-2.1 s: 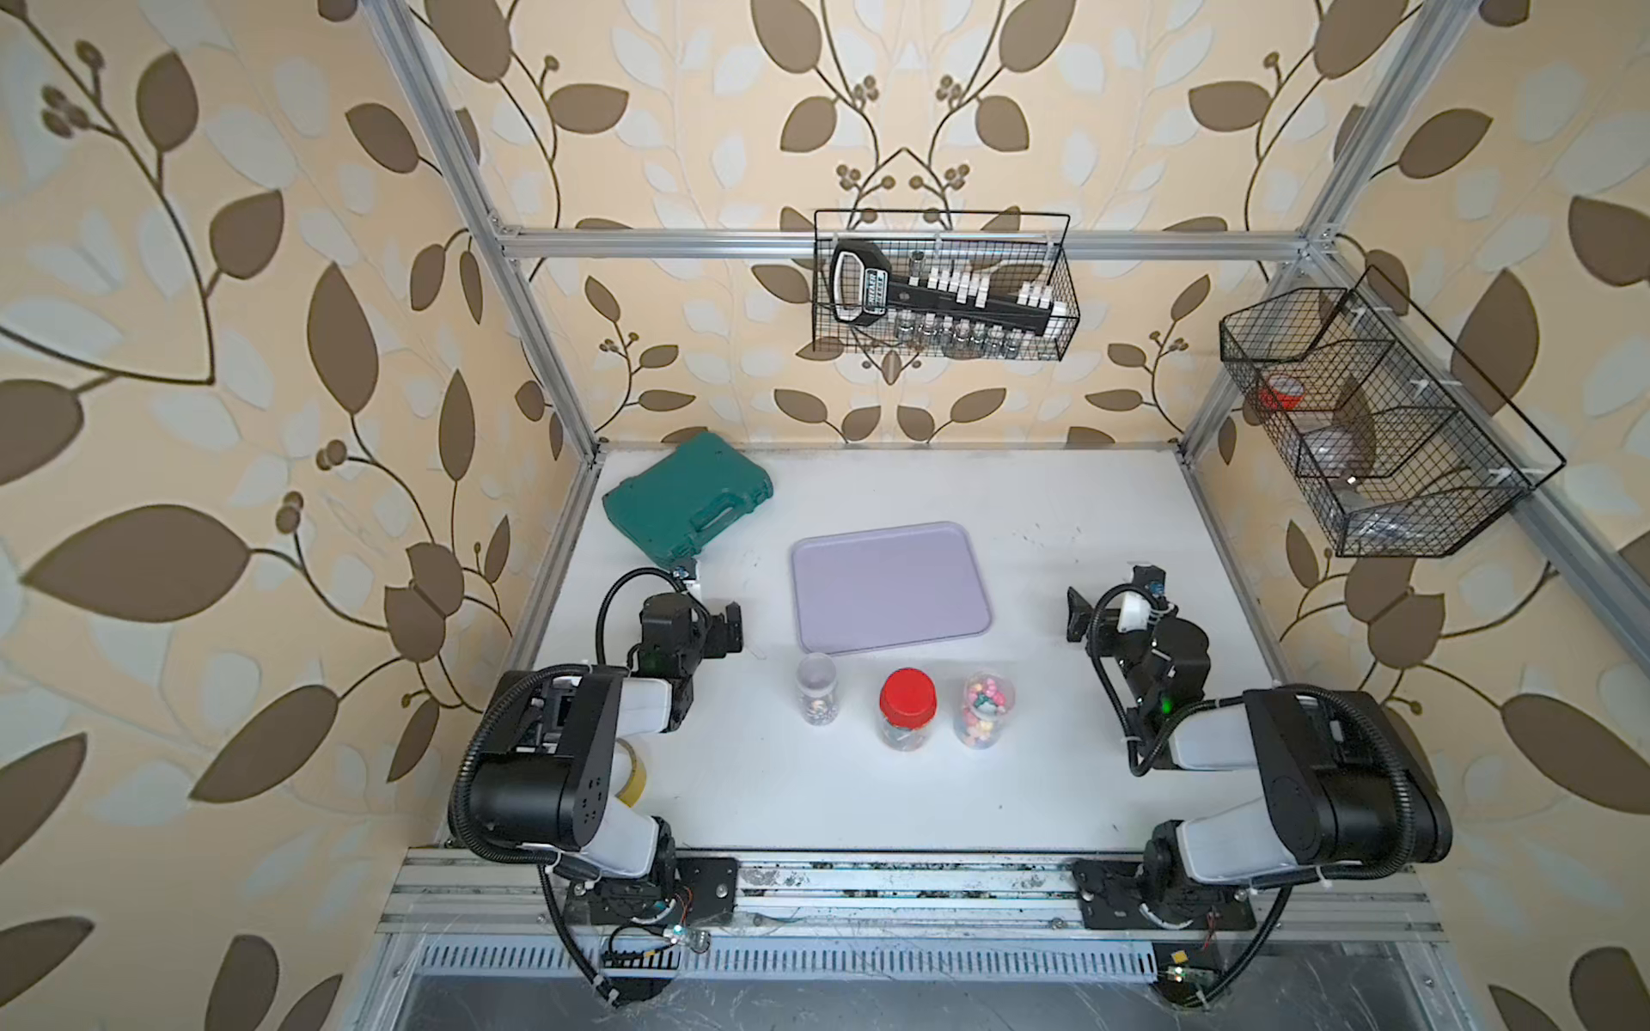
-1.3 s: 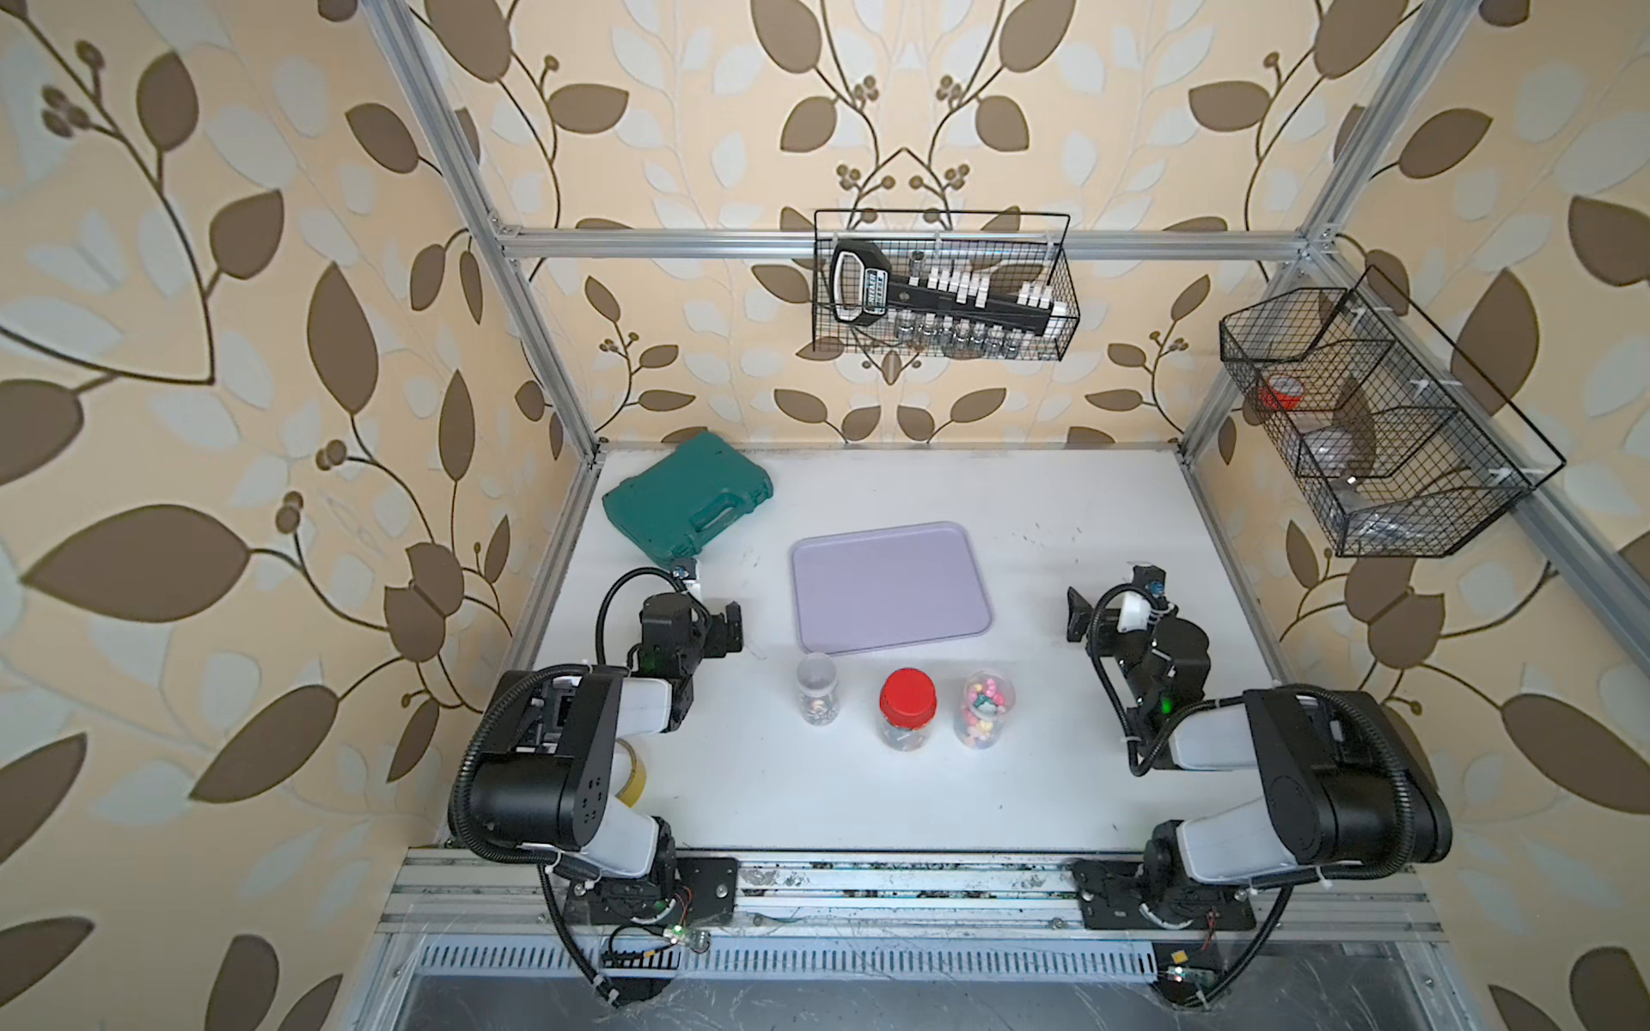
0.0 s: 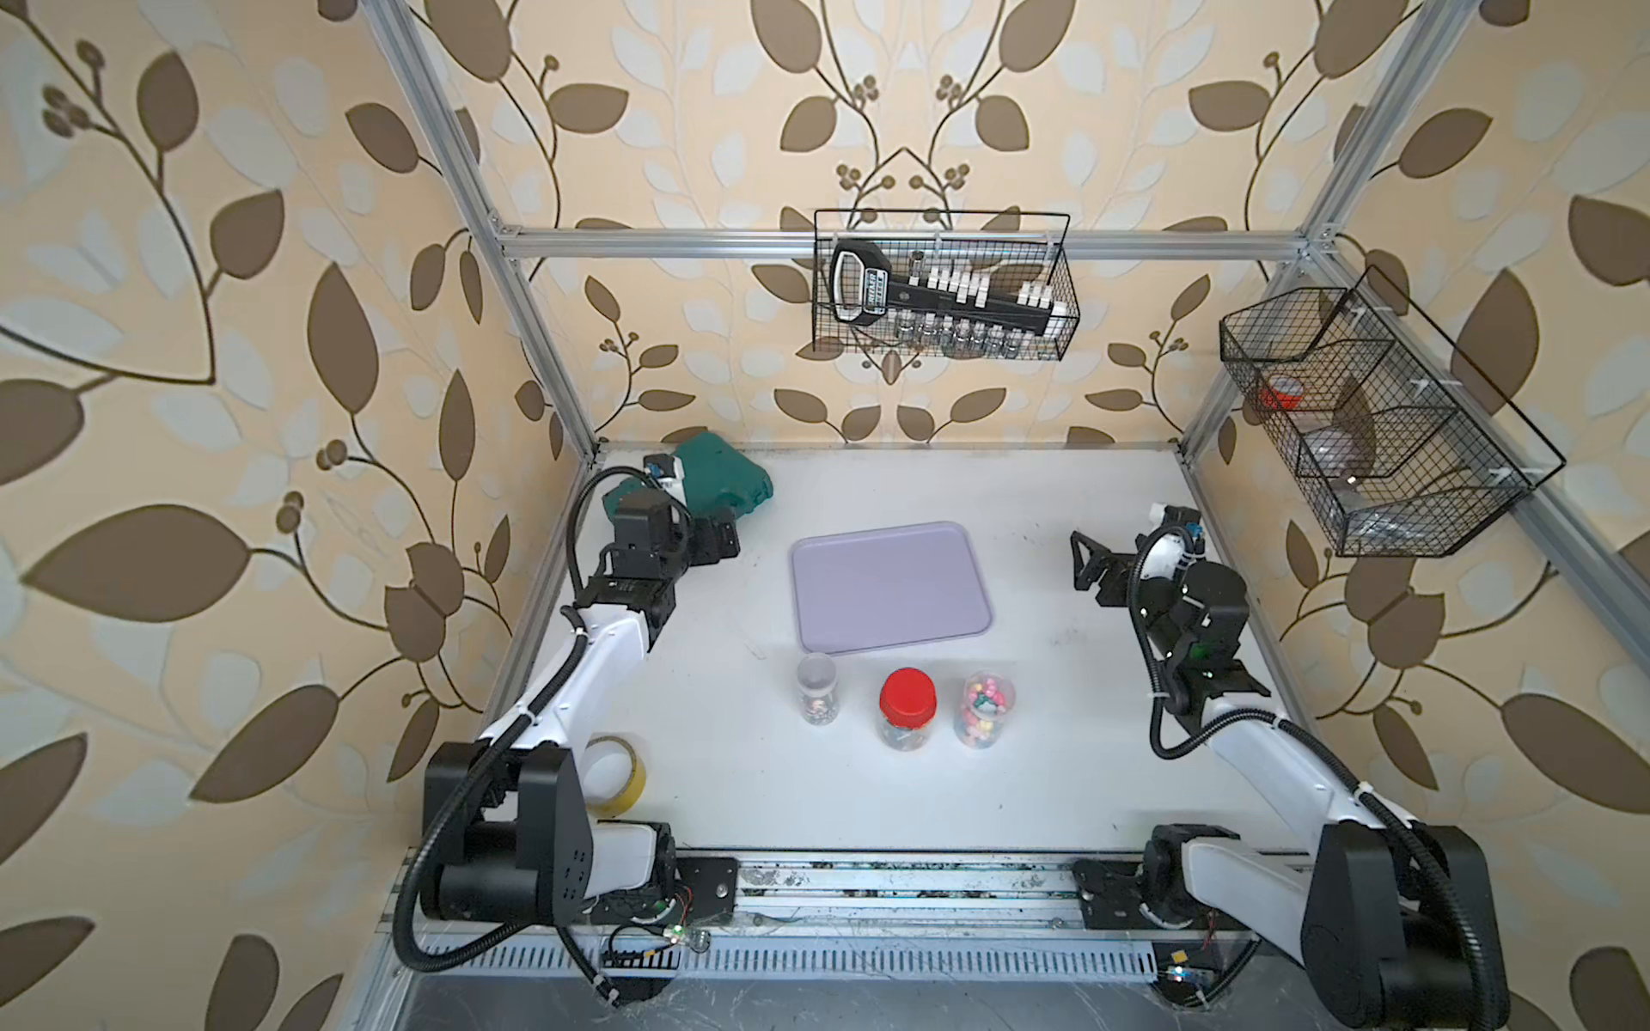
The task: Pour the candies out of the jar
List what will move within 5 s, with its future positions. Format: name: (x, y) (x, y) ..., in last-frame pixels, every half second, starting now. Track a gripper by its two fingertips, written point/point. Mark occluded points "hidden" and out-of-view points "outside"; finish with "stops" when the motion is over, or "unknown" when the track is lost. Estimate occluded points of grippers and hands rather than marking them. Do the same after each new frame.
clear jar of colorful candies: (982, 709) (982, 709) (982, 709) (982, 709) (982, 709) (980, 709) (992, 664) (1005, 615) (959, 569) (903, 576) (874, 571)
robot's left gripper: (667, 521)/(731, 514) (674, 560)/(737, 545) (685, 577)/(747, 561) (687, 572)/(749, 556) (687, 572)/(749, 556) (690, 572)/(751, 556) (691, 572)/(752, 555) (720, 571)/(775, 561) (803, 567)/(843, 592) (846, 546)/(873, 581) (860, 557)/(879, 593)
robot's right gripper: (1074, 536)/(1133, 540) (1020, 520)/(1081, 521) (963, 674)/(1031, 654) (970, 713)/(1032, 689) (964, 708)/(1010, 688) (963, 709)/(1010, 691) (973, 708)/(1011, 693) (993, 626)/(1032, 618) (955, 547)/(985, 543) (912, 553)/(931, 552) (888, 550)/(903, 548)

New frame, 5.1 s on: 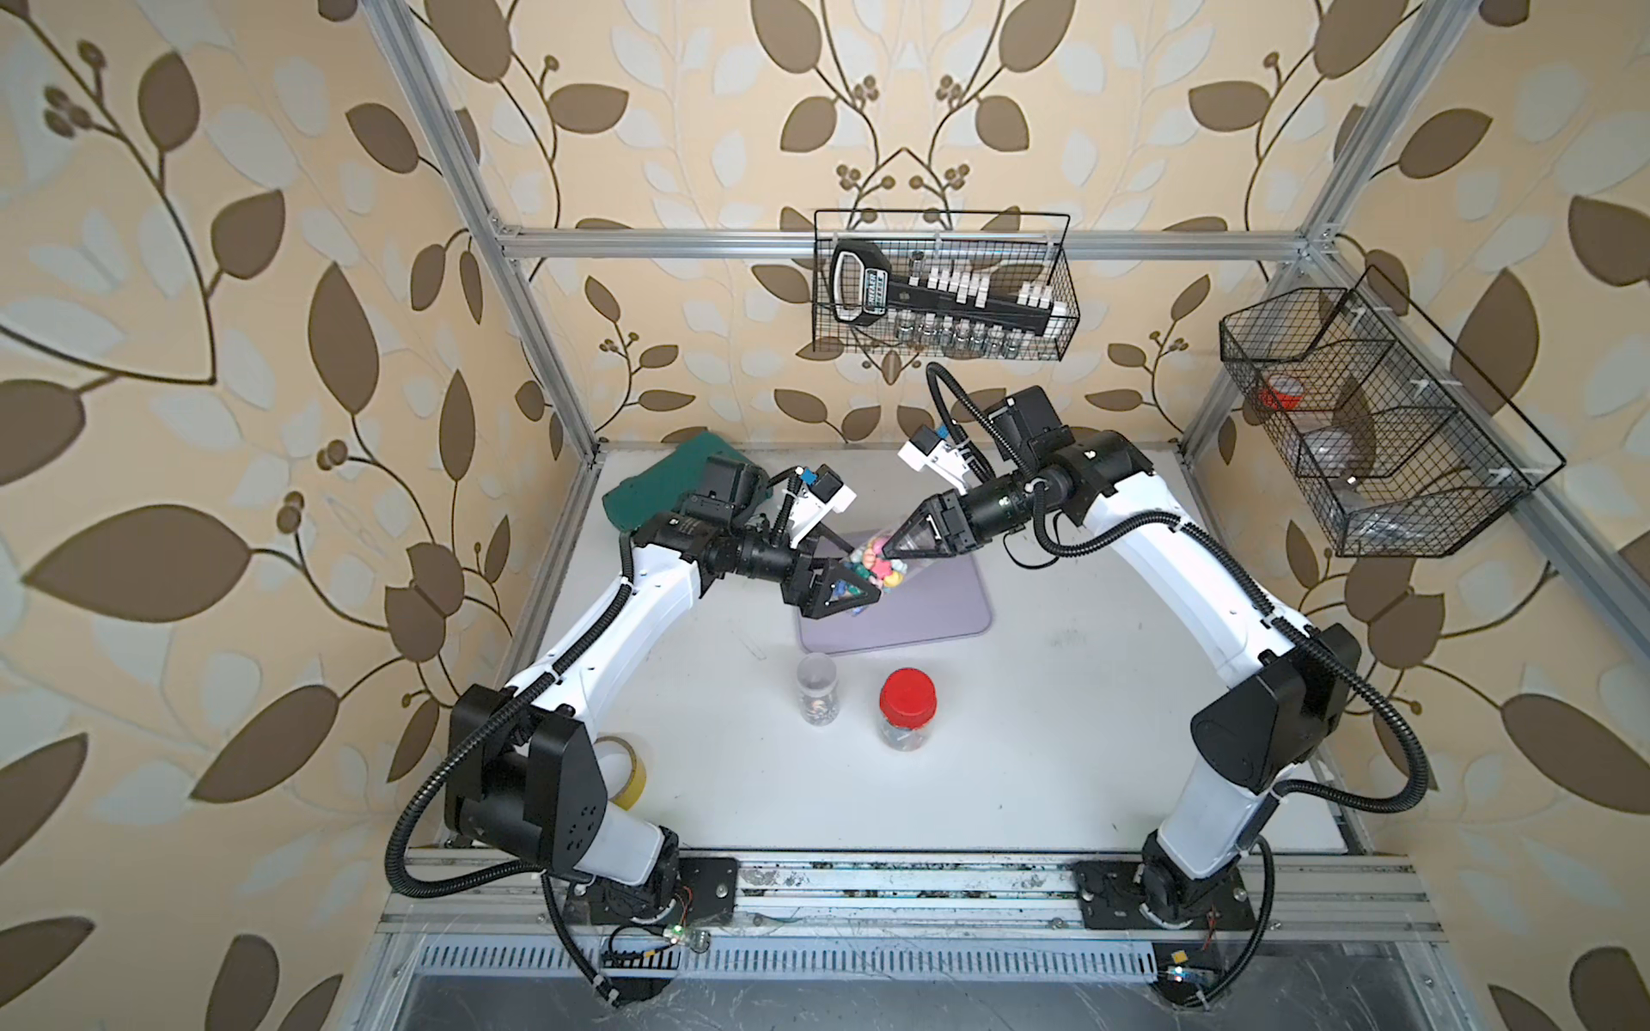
robot's right gripper: (887, 550)/(902, 548) (884, 552)/(898, 551) (883, 552)/(896, 552) (883, 553)/(896, 553) (881, 550)/(899, 549) (907, 511)/(938, 510) (940, 498)/(963, 506) (919, 527)/(943, 534) (890, 540)/(911, 548) stops

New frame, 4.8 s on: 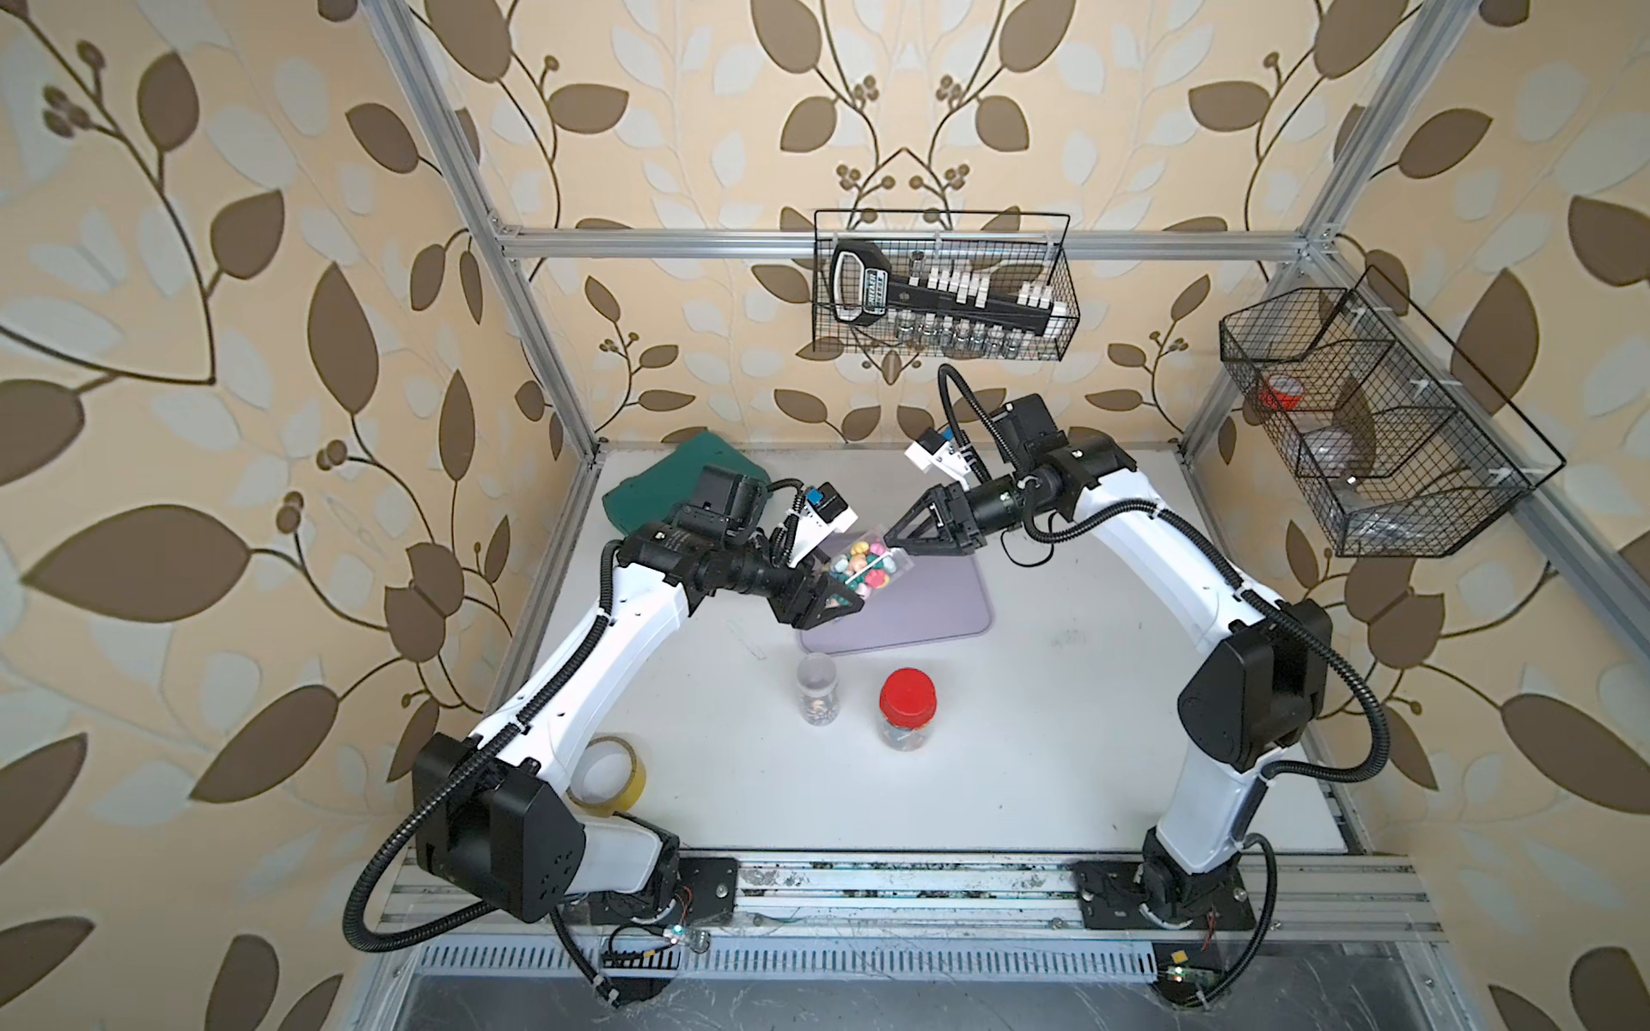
robot's right gripper: (887, 540)/(901, 549) (887, 542)/(898, 549) (886, 542)/(897, 549) (887, 542)/(896, 549) (889, 542)/(896, 548) (905, 556)/(904, 549) (915, 558)/(907, 542) (924, 512)/(926, 509) (910, 516)/(925, 529) (904, 532)/(917, 543) (905, 536)/(915, 546)

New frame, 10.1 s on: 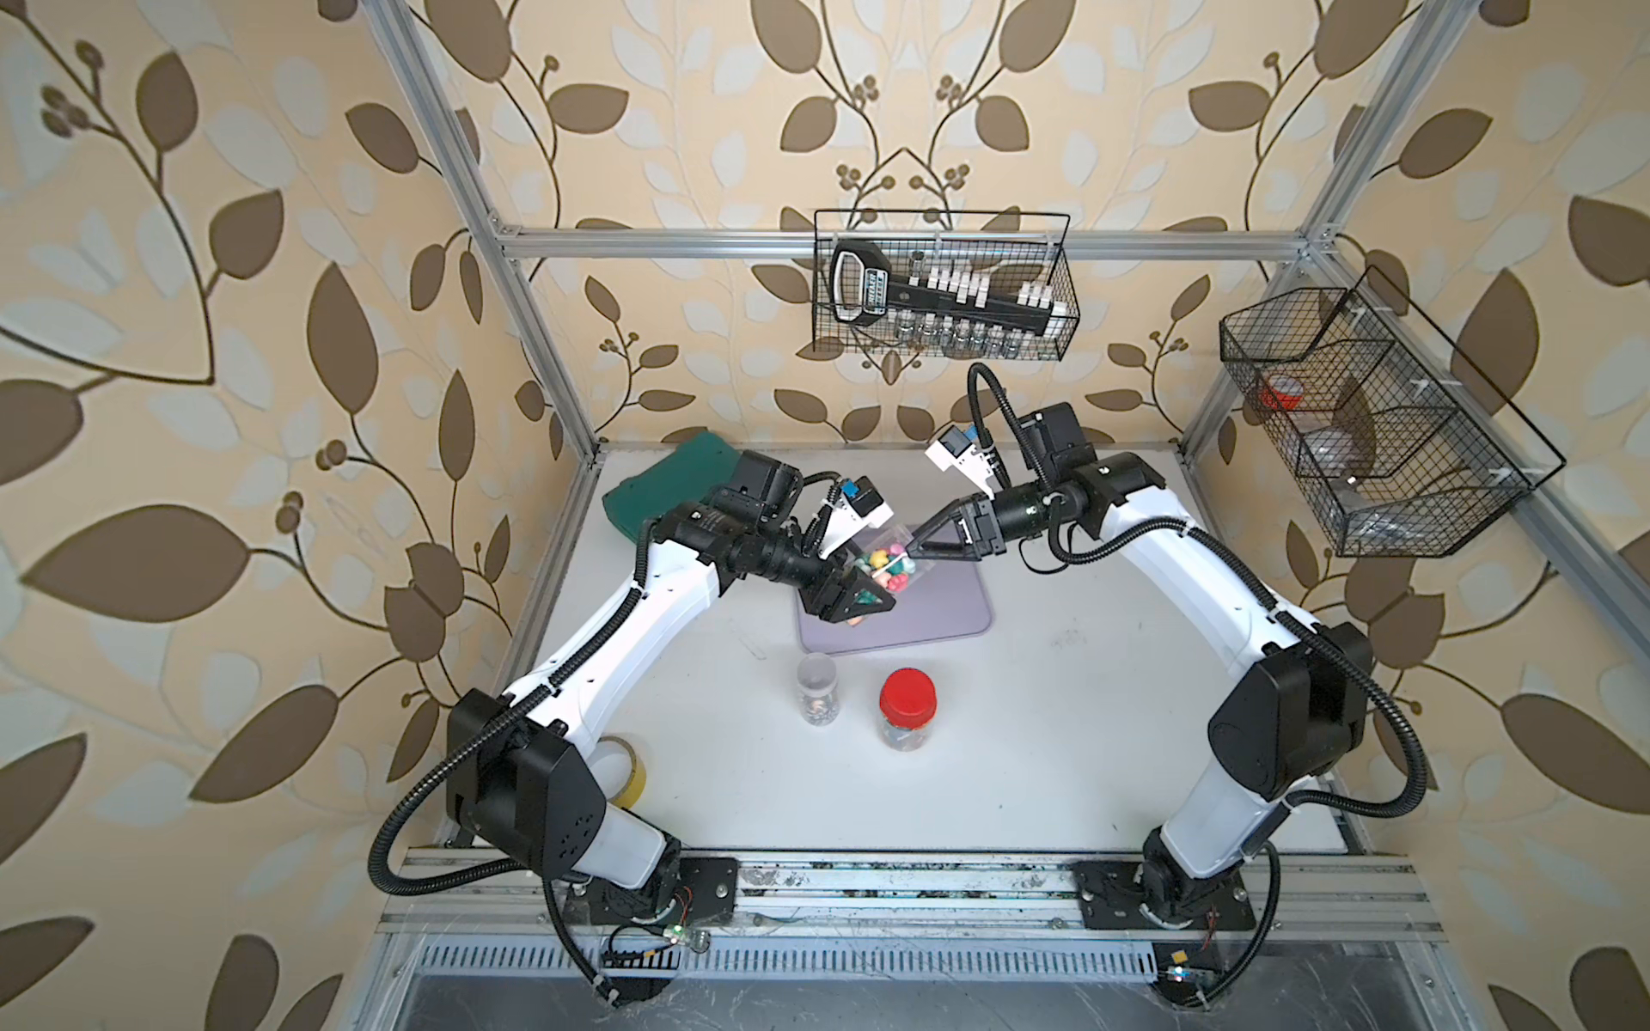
robot's right gripper: (909, 548)/(911, 543) (932, 507)/(939, 517) (906, 538)/(916, 552) (903, 541)/(908, 554) (900, 543)/(904, 554) (900, 543)/(904, 554) (900, 542)/(905, 552) (900, 541)/(906, 548) (900, 543)/(906, 549) (908, 549)/(909, 546) (917, 567)/(911, 554)

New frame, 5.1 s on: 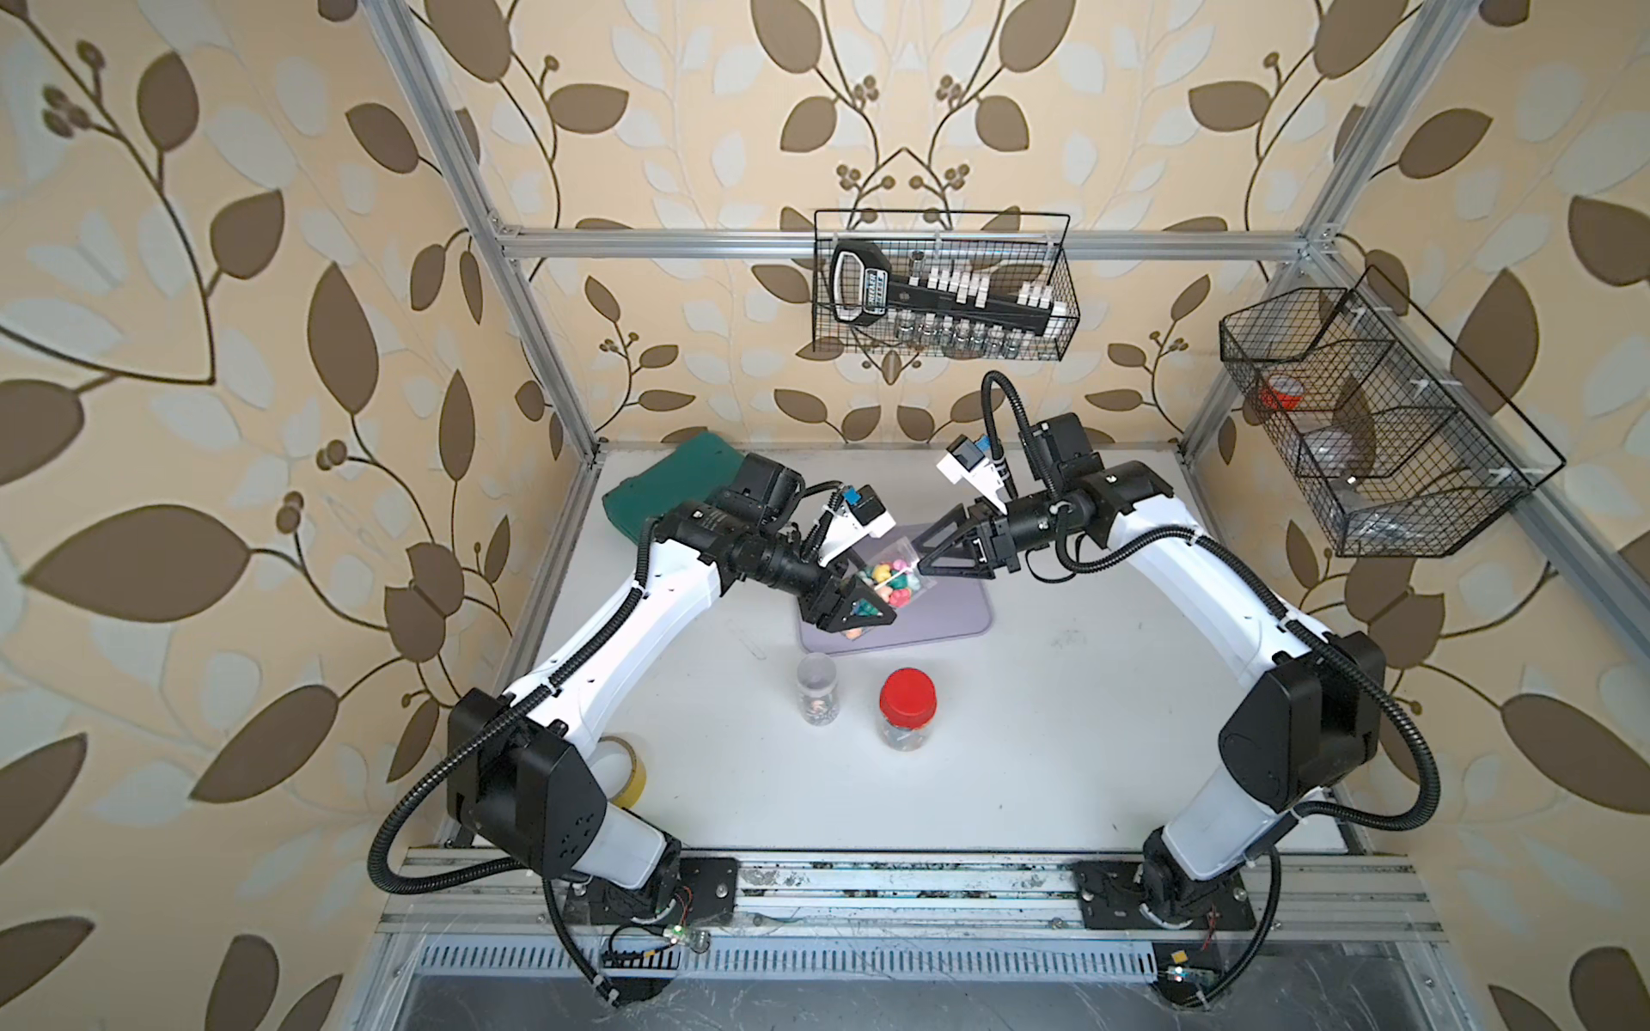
robot's right gripper: (918, 567)/(912, 553) (917, 524)/(923, 517) (904, 532)/(922, 541) (899, 544)/(915, 551) (899, 547)/(911, 552) (899, 547)/(910, 552) (905, 555)/(911, 554) (911, 567)/(908, 556) (922, 568)/(916, 550) (936, 557)/(931, 535) (948, 529)/(945, 510)

